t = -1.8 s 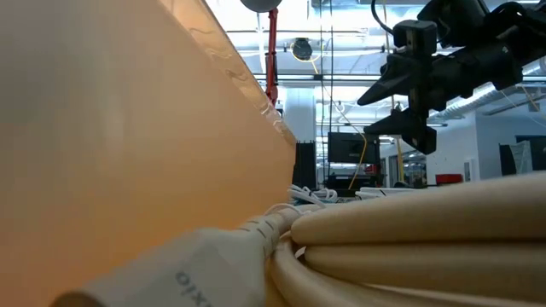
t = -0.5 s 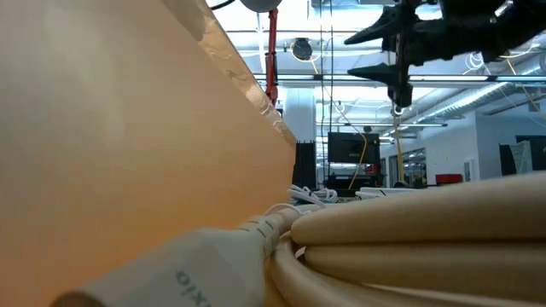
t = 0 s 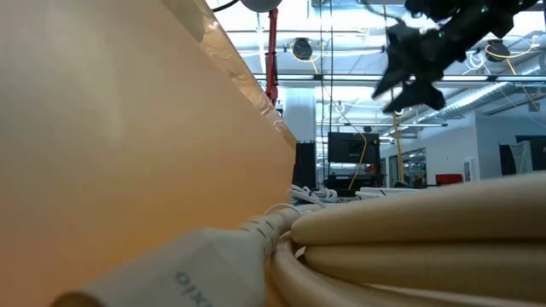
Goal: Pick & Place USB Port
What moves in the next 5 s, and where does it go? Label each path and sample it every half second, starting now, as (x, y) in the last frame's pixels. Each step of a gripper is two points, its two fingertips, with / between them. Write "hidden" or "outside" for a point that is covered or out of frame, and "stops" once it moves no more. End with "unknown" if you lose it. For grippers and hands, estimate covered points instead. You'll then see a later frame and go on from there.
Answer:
gray braided cable: (371, 201) (371, 201) (371, 201) (371, 201) (371, 201) (372, 200) (371, 197) (334, 136) (307, 57) (289, 14) hidden
right gripper: (372, 97)/(383, 112) (384, 144)/(391, 142) (389, 159)/(373, 163) (388, 184)/(372, 184) (392, 192)/(374, 190) (400, 200)/(383, 198) (397, 200)/(389, 198) (344, 140)/(345, 140) (298, 59)/(304, 61) (276, 13)/(284, 16) (231, 49)/(238, 53)

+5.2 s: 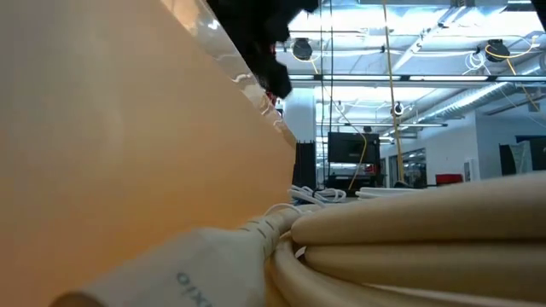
translucent plastic bin: (128, 149) (128, 149) (128, 149) (132, 149) (138, 150) (146, 152) (154, 153) (154, 153) (154, 153) (152, 153) (150, 153)
thick white coiled cable: (350, 252) (350, 252) (350, 252) (350, 252) (355, 252) (362, 253) (369, 253) stops
right gripper: (206, 81)/(213, 85) (203, 124)/(211, 126) (201, 132)/(209, 135) (208, 144)/(216, 147) (221, 155)/(231, 157) (236, 165)/(248, 166) (252, 175)/(264, 175) (226, 124)/(239, 126) (243, 145)/(253, 147) (224, 151)/(233, 152) (207, 155)/(215, 157)

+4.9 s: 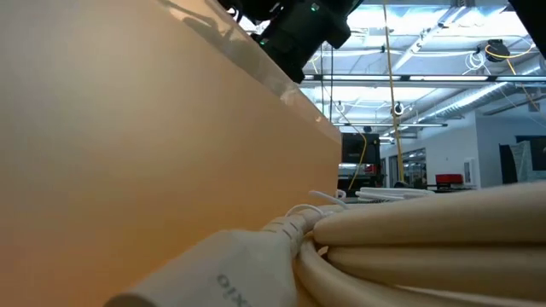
translucent plastic bin: (150, 153) (145, 153) (140, 153) (138, 153) (133, 154) (115, 155) (97, 156) stops
right gripper: (209, 155)/(218, 157) (193, 153)/(202, 155) (187, 130)/(195, 132) (286, 102)/(293, 104) (331, 142)/(337, 140) (276, 171)/(281, 168) (247, 150)/(252, 147) (230, 141)/(235, 140) (213, 132)/(218, 133) (240, 98)/(244, 99) (297, 48)/(300, 47)

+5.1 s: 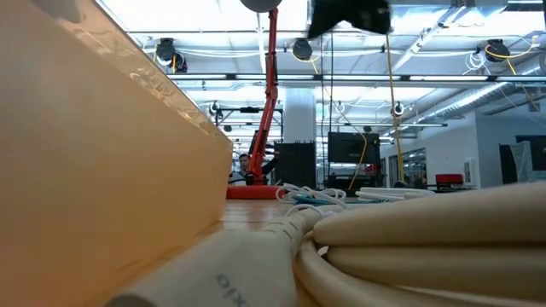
left gripper: outside outside outside outside (272, 85)/(270, 88) (272, 94)/(269, 97) (269, 101)/(266, 104) (269, 102)/(265, 106) (265, 105)/(260, 109) (261, 106)/(256, 111) (261, 107)/(256, 112)
right gripper: (308, 38)/(311, 37) (388, 67)/(393, 67) (391, 99)/(395, 100) (389, 96)/(394, 98) (388, 94)/(392, 96) (407, 119)/(412, 120) (467, 156)/(479, 159) (519, 170)/(499, 164) (542, 187)/(510, 183) (538, 195)/(495, 192) (503, 194)/(463, 189)

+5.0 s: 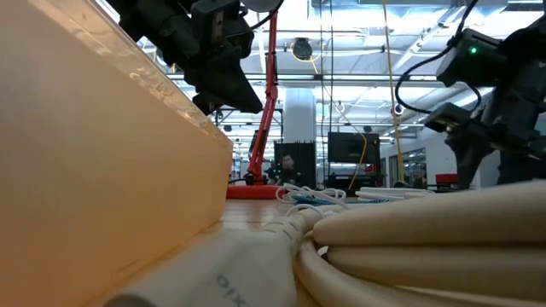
red coiled cable: (449, 190) (449, 190) (449, 190) (449, 190) (449, 190) (395, 95) (354, 2) hidden hidden hidden hidden
left gripper: (261, 107)/(256, 112) (257, 109)/(253, 113) (256, 106)/(254, 112) (257, 102)/(255, 108) (259, 99)/(255, 103) (276, 78)/(273, 81) (299, 46)/(296, 50) outside outside outside outside
right gripper: (503, 194)/(463, 189) (415, 110)/(414, 136) (446, 156)/(435, 165) (454, 185)/(441, 184) (443, 199)/(433, 196) (382, 90)/(381, 91) outside outside outside outside outside

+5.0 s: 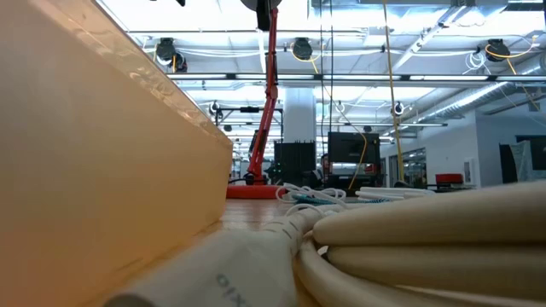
red coiled cable: hidden hidden (171, 23) (171, 66) hidden hidden hidden hidden hidden hidden hidden
left gripper: outside outside (115, 41)/(119, 36) (130, 77)/(135, 74) (133, 109)/(139, 105) (128, 136)/(134, 132) (122, 164)/(129, 160) (114, 182)/(129, 177) (109, 167)/(134, 163) (105, 147)/(129, 145) (108, 159)/(129, 156)

